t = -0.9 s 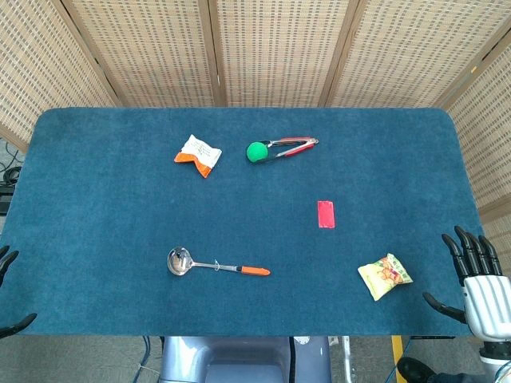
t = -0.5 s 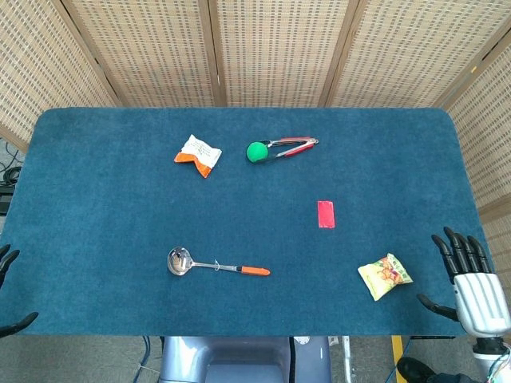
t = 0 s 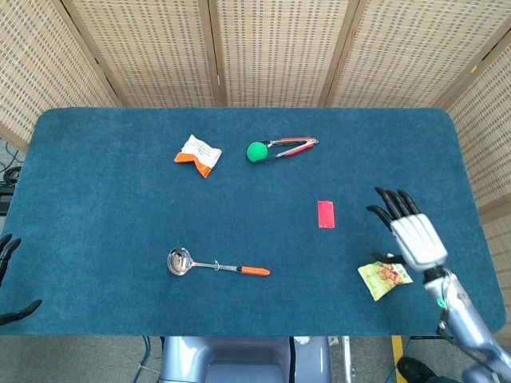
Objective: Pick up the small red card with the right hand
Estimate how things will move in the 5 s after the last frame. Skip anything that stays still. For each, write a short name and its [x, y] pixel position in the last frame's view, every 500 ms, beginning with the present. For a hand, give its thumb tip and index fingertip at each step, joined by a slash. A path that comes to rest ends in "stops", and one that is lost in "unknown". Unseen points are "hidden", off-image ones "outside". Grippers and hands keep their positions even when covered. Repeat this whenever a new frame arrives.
left robot hand: [42, 301]/[21, 239] [43, 292]/[22, 231] [45, 288]/[24, 227] [48, 287]/[27, 227] [50, 287]/[30, 227] stops
right robot hand: [373, 255]/[367, 207] [344, 239]/[335, 199] [329, 233]/[317, 199] [330, 231]/[319, 199] [327, 224]/[317, 193] [321, 211]/[313, 180] [324, 223]/[314, 194] [327, 229]/[316, 201] [329, 225]/[320, 198] [330, 219]/[323, 197] [328, 217]/[323, 199]

